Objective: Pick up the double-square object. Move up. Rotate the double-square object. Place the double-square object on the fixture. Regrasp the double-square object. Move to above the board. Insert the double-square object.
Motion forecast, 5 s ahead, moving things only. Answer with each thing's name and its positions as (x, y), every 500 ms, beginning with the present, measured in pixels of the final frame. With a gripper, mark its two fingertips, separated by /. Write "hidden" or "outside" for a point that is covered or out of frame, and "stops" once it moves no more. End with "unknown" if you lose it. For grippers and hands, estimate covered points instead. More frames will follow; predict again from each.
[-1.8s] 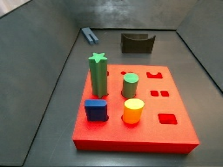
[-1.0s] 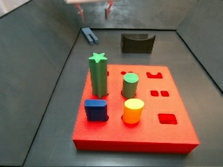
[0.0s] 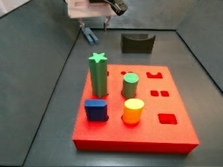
light blue double-square slotted block: (90, 36) (90, 35) (90, 35) (90, 35) (92, 34) (92, 29) (95, 23) (98, 20) (100, 19) (103, 20) (106, 20)
gripper: (105, 32)/(87, 33) (102, 38)/(84, 40) (96, 40)/(89, 41) (96, 39)/(89, 40) (98, 39)/(90, 40) (98, 32)/(90, 33) (103, 26)/(95, 27) (104, 22)/(95, 23) (104, 23)/(95, 23) (103, 23)/(96, 22) (102, 24)/(97, 22)

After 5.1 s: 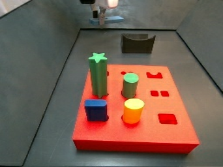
light blue double-square slotted block: (107, 20) (108, 22) (109, 23) (108, 24) (107, 26) (105, 26) (101, 26) (99, 28) (98, 37) (99, 43) (99, 45)
gripper: (102, 24)/(97, 22) (101, 24)/(99, 21) (99, 24)/(100, 21) (98, 24)/(101, 21) (97, 24)/(103, 22) (96, 24)/(104, 22) (95, 23)/(104, 22) (95, 24)/(104, 24) (95, 33)/(104, 32) (96, 39)/(104, 39) (91, 41)/(109, 41)

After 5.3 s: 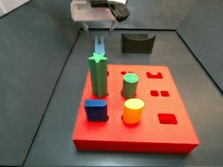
gripper: (91, 37)/(110, 37) (90, 27)/(110, 26) (90, 23)/(109, 21) (91, 25)/(108, 21) (93, 26)/(105, 20) (96, 27)/(102, 20) (100, 27)/(99, 20) (103, 27)/(96, 20) (106, 26)/(93, 21) (108, 25)/(91, 22) (109, 24)/(90, 23)

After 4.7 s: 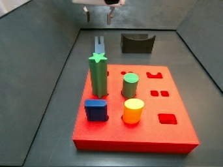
light blue double-square slotted block: (100, 46) (100, 46) (100, 46) (100, 46) (98, 46) (98, 42) (98, 36) (97, 27) (96, 16) (97, 3) (110, 0)
gripper: (109, 24)/(90, 22) (109, 23)/(90, 23) (109, 30)/(89, 30) (109, 38)/(90, 37) (109, 43)/(91, 42) (104, 40)/(96, 40) (104, 32)/(96, 32) (105, 24)/(96, 24) (104, 13)/(95, 13) (104, 0)/(94, 1) outside

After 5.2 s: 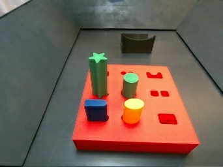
light blue double-square slotted block: (116, 0) hidden (135, 0) (137, 0) (139, 0) (140, 12) (140, 27) (139, 35) stops
gripper: outside outside outside (141, 2)/(131, 2) (145, 3)/(135, 3) (143, 20)/(133, 20) (142, 35)/(133, 35) (145, 42)/(129, 42) (150, 31)/(130, 31) (152, 17)/(131, 17) (161, 3)/(136, 2)

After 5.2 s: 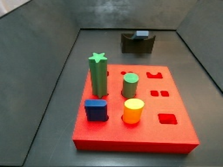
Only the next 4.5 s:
light blue double-square slotted block: (139, 37) (139, 37) (139, 37) (139, 37) (139, 37) (139, 37) (139, 37) (139, 37) (139, 34) (140, 25)
gripper: outside outside outside outside outside outside (158, 4)/(132, 3) (153, 24)/(131, 24) (151, 38)/(130, 39) (149, 26)/(139, 27)

